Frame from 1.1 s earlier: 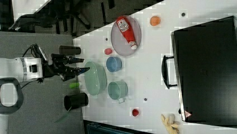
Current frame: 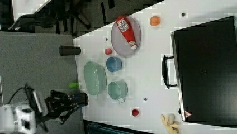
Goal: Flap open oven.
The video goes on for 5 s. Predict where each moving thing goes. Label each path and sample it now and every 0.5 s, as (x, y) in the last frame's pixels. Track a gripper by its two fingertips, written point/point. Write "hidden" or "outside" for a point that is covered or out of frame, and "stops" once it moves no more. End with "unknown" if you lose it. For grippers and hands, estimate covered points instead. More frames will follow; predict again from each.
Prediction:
blue oven door with black handle: (175, 71) (175, 71) (175, 71) (175, 71) (175, 71) (174, 71) (173, 71) (169, 71) (166, 71) stops
black robot gripper: (79, 96)/(82, 105) (109, 90)/(112, 93) (139, 82)/(143, 83) (161, 77)/(165, 77) (166, 75)/(169, 75) (167, 74)/(169, 74) (167, 73)/(170, 73) (161, 73)/(163, 72) (154, 72)/(155, 72) (147, 72)/(149, 72) (131, 70)/(133, 72)

